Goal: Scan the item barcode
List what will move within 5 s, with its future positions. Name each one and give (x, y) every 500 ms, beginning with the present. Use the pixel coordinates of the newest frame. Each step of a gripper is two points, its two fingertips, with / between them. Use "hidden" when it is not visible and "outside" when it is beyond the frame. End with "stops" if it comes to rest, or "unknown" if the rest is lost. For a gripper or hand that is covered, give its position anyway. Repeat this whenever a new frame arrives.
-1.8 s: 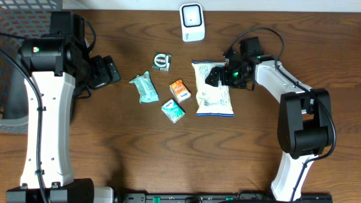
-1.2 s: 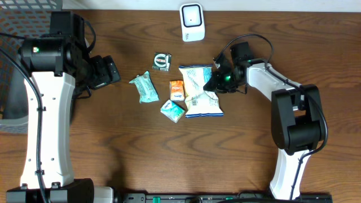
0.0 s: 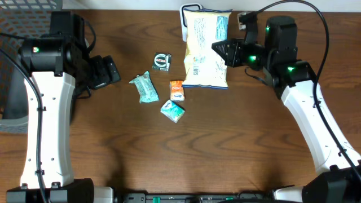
white and yellow snack bag: (206, 48) (207, 53) (210, 56) (215, 58) (237, 48) (247, 59) (230, 83) (215, 96) (213, 96) (212, 92) (204, 62)
robot's right gripper: (214, 46)/(214, 46) (214, 52)/(214, 52) (215, 52)/(215, 52) (217, 52)/(217, 52) (249, 49)/(249, 49) (256, 64)/(256, 64) (206, 85)/(215, 75) (196, 73)/(218, 62) (205, 90)/(224, 85) (208, 95)/(215, 93) (204, 60)/(204, 60)

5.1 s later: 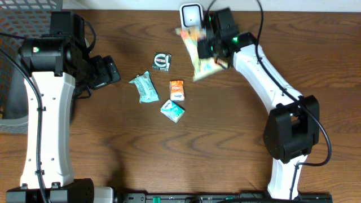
white and yellow snack bag: (202, 52) (195, 32) (187, 13) (239, 18) (308, 52) (330, 54) stops
orange tissue pack: (177, 90) (177, 90) (177, 90) (177, 90) (177, 90) (177, 90) (177, 90) (177, 90) (178, 91) (182, 93) (198, 90)
robot's right gripper: (202, 48)/(202, 48) outside (187, 1)/(187, 1) (248, 4)/(248, 4) (306, 36)/(330, 38) (272, 32)/(293, 34) (207, 59)/(219, 62) (175, 82)/(189, 82) (175, 89)/(187, 90) (181, 97)/(181, 97) (200, 91)/(200, 91)

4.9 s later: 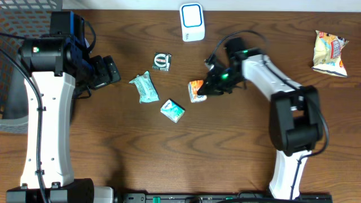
orange tissue pack: (197, 91) (200, 82) (215, 91) (227, 98) (225, 97) (216, 92) (207, 87) (199, 97) (205, 105) stops
robot's right gripper: (199, 93)/(199, 93) (202, 84)/(202, 84) (219, 99)/(219, 99) (231, 94)/(243, 93) (210, 97)/(225, 93) (219, 102)/(229, 98) (209, 91)/(209, 91) (191, 100)/(191, 100) (220, 102)/(228, 104) (209, 97)/(224, 99) (207, 106)/(210, 107)

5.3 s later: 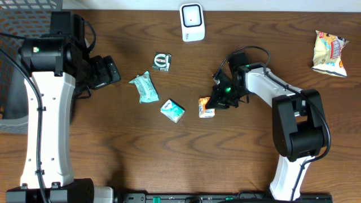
orange tissue pack: (206, 107) (199, 90) (196, 82) (196, 79) (200, 63) (195, 21) hidden hidden hidden hidden (304, 53)
robot's right gripper: (207, 107)/(207, 107) (200, 81)/(200, 81) (200, 72)/(200, 72) (192, 78)/(192, 78) (203, 72)/(203, 72) (195, 4)/(195, 4) (198, 6)/(198, 6) (195, 13)/(195, 13) (236, 9)/(236, 9) (303, 39)/(318, 38) (285, 41)/(312, 42)

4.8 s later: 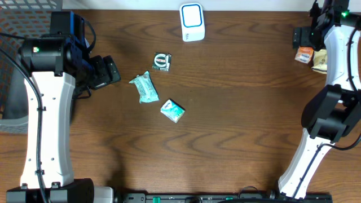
teal tissue pack: (173, 111) (173, 111) (173, 111) (173, 110) (174, 106) (174, 106) (174, 106) (172, 103) stops
robot's right gripper: (295, 41)/(324, 42) (232, 54)/(248, 58) (184, 100)/(190, 97) (168, 124)/(170, 123) (186, 108)/(188, 108) (181, 97)/(187, 96) (171, 108)/(179, 107) (168, 103)/(180, 103) (177, 95)/(188, 95) (169, 100)/(181, 103) (167, 101)/(174, 103)

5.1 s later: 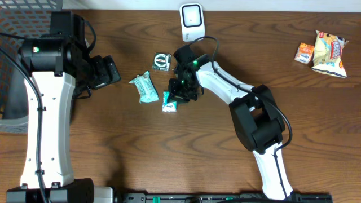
teal tissue pack: (170, 101) (186, 85) (203, 68) (196, 69) (193, 74) (201, 77) hidden hidden hidden hidden hidden
robot's right gripper: (170, 102)/(172, 102) (182, 92)/(182, 92) (207, 65)/(207, 65) (196, 69)/(196, 69) (193, 72)/(193, 72) (202, 80)/(202, 80) (207, 24)/(207, 24) (201, 10)/(201, 10) (198, 12)/(198, 12) (241, 7)/(241, 7) (317, 32)/(318, 32)

